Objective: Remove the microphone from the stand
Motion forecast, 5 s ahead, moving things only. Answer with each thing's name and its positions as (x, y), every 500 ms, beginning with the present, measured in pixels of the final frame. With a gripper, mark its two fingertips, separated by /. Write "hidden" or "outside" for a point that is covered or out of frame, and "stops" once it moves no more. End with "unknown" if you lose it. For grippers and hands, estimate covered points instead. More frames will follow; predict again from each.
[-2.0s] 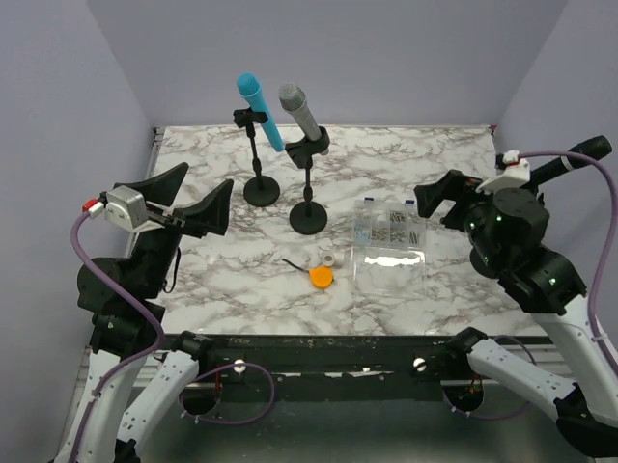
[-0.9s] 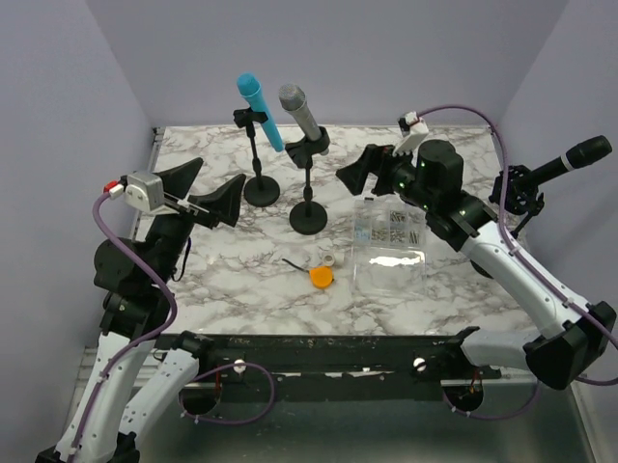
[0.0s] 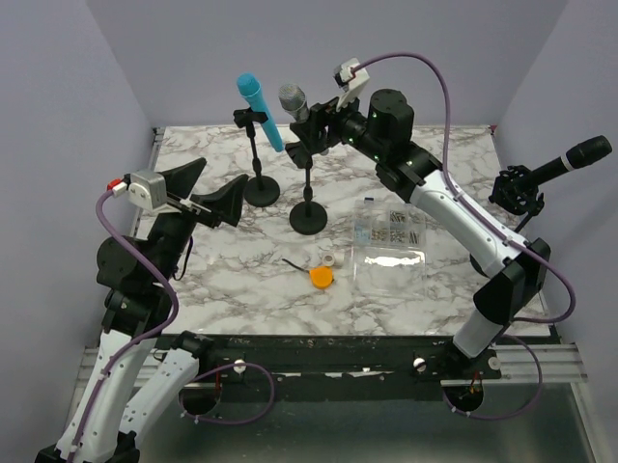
silver microphone: (304, 118) (294, 121) (287, 125) (280, 132) (280, 132) (280, 132) (274, 137) (272, 138) (277, 135) (269, 132) (266, 137)
black microphone stand with ring holder: (308, 185) (302, 190) (281, 209) (279, 213) (278, 214) (275, 218) (272, 222) (270, 223) (269, 219) (273, 209) (281, 207)
robot's left gripper: (208, 158)/(247, 172) (209, 158)/(248, 172) (213, 157)/(251, 170) (218, 178)/(250, 181) (239, 170)/(268, 185) (260, 167)/(277, 181) (263, 168)/(282, 186) (266, 173)/(279, 184) (265, 169)/(278, 181) (266, 164)/(279, 177) (270, 170)/(281, 182)
robot's right gripper: (290, 126)/(315, 110) (278, 130)/(290, 119) (271, 135)/(280, 127) (264, 143)/(272, 133) (264, 143)/(271, 134) (263, 144)/(271, 135) (257, 148)/(264, 139) (256, 148)/(264, 140) (261, 139)/(270, 131) (254, 145)/(261, 133) (252, 152)/(258, 139)

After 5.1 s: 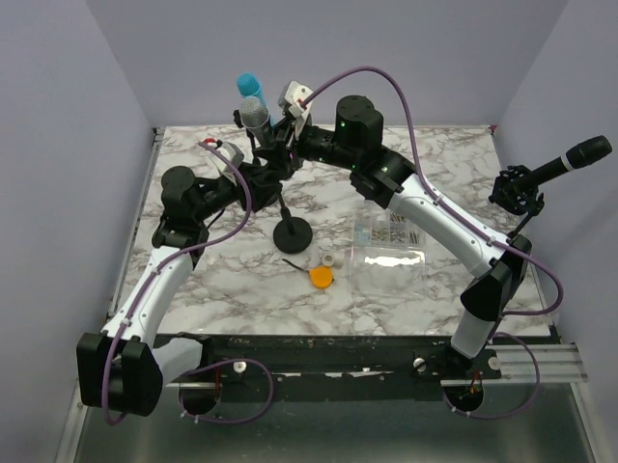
silver microphone: (266, 138) (266, 138) (270, 140) (271, 139) (276, 134) (338, 112) (385, 113) (360, 137) (342, 138) (343, 149) (346, 152)
robot's left gripper: (270, 170)/(282, 182) (269, 171)/(280, 183) (252, 165)/(275, 185) (257, 171)/(277, 190) (269, 180)/(273, 184) (267, 178)/(273, 184) (263, 174)/(273, 183) (242, 159)/(271, 179) (168, 113)/(213, 115) (180, 131)/(221, 134) (179, 131)/(220, 134)
robot's right gripper: (251, 151)/(257, 137) (252, 152)/(258, 139) (254, 151)/(261, 139) (254, 151)/(261, 139) (254, 148)/(261, 136) (313, 110)/(326, 101) (372, 125)/(385, 126) (354, 133)/(365, 137) (339, 129)/(343, 138) (344, 143)/(344, 152) (347, 149)/(347, 158)

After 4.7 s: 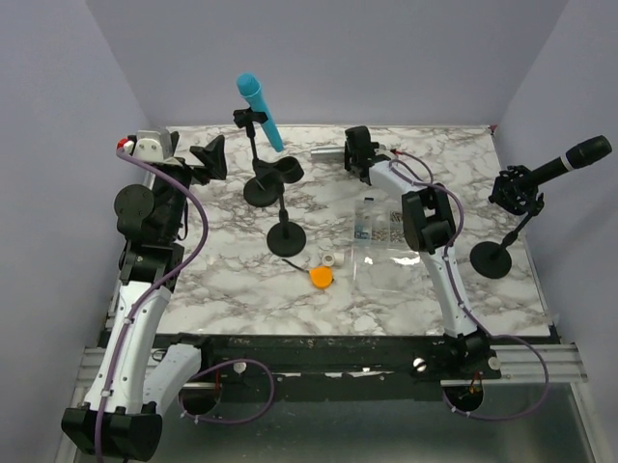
silver microphone: (346, 151) (346, 153) (340, 138) (337, 130) stops
robot's left gripper: (179, 131)/(221, 134) (179, 132)/(220, 135) (173, 132)/(215, 133) (176, 131)/(218, 133) (202, 133)/(238, 140) (220, 136)/(250, 143) (217, 135)/(246, 140) stops
robot's right gripper: (347, 147)/(347, 157) (347, 150)/(347, 160) (348, 146)/(346, 162) (342, 144)/(347, 165) (335, 137)/(356, 151) (296, 185)/(313, 189) (283, 167)/(299, 175) (271, 164)/(291, 174) (270, 162)/(290, 170) (272, 164)/(288, 171) (276, 190)/(293, 196)

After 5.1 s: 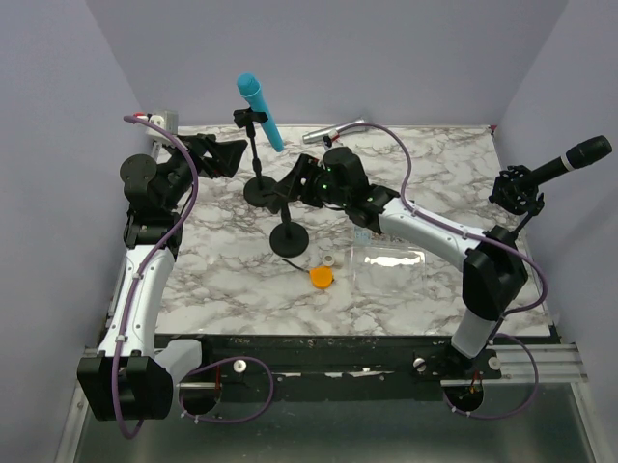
robot's left gripper: (215, 135)/(244, 139) (211, 134)/(240, 138) (194, 135)/(223, 134) (191, 142)/(217, 137) (204, 138)/(228, 140) (214, 113)/(237, 126) (230, 107)/(247, 125) (238, 111)/(244, 118) (236, 115)/(243, 122) (238, 120)/(245, 126) (242, 127)/(255, 140)
robot's right gripper: (275, 190)/(292, 195) (278, 190)/(307, 191) (270, 125)/(304, 114) (239, 108)/(271, 92) (236, 102)/(264, 88) (236, 98)/(254, 88) (233, 99)/(248, 89) (234, 99)/(249, 89) (232, 98)/(247, 87) (232, 102)/(246, 91) (241, 101)/(254, 90)

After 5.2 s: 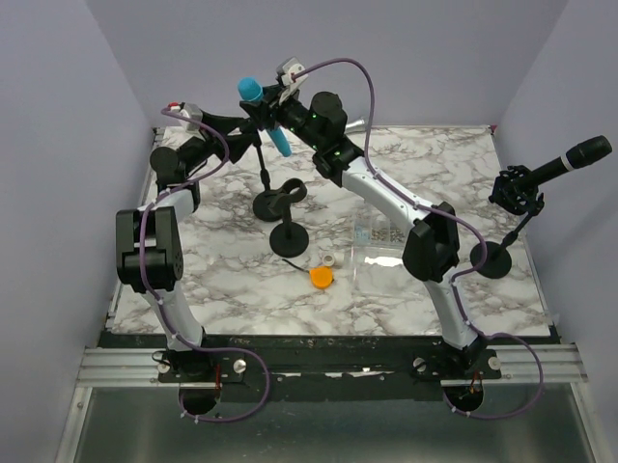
blue microphone: (264, 116) (264, 112) (288, 100) (349, 90) (360, 121) (362, 139) (360, 144) (359, 147) (356, 151) (352, 152) (347, 141)
black microphone stand with small clip: (265, 174) (266, 174) (267, 174) (269, 175) (269, 175) (269, 175) (269, 175) (270, 176) (270, 182) stops
robot's left gripper: (243, 119)/(255, 132) (251, 123)/(254, 127) (248, 124)/(252, 129) (241, 126)/(260, 144) (238, 127)/(253, 125) (251, 135)/(262, 126) (251, 130)/(263, 120) (250, 129)/(261, 120) (253, 158)/(265, 149) (241, 152)/(260, 141) (213, 130)/(245, 130)
robot's right gripper: (241, 102)/(254, 91) (241, 101)/(254, 89) (262, 79)/(277, 68) (334, 85)/(351, 80) (351, 103)/(368, 98) (346, 116)/(362, 112) (344, 120)/(360, 115) (343, 123)/(359, 118) (341, 129)/(356, 124) (340, 129)/(355, 127) (354, 113)/(363, 123)

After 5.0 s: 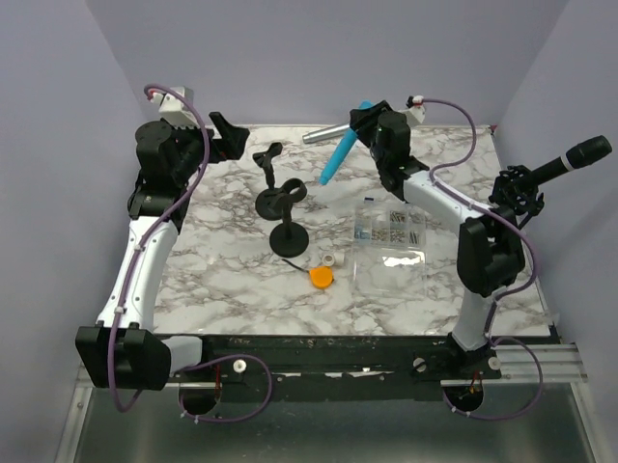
blue microphone: (347, 141) (342, 152) (344, 155) (343, 149) (340, 141) stops
robot's left gripper: (213, 130)/(245, 129) (213, 140)/(250, 146) (211, 142)/(248, 148) (215, 143)/(251, 149) (217, 145)/(252, 150) (219, 142)/(253, 145) (224, 140)/(254, 141) (230, 141)/(258, 143) (223, 135)/(248, 137) (242, 141)/(268, 147) (242, 142)/(268, 148)
robot's right gripper: (354, 113)/(363, 123) (360, 134)/(362, 147) (368, 143)/(367, 157) (368, 142)/(366, 157) (368, 138)/(368, 163) (364, 142)/(385, 162) (391, 167)/(425, 174) (458, 155)/(495, 173) (494, 160)/(528, 182) (524, 169)/(554, 195) (539, 165)/(562, 190)

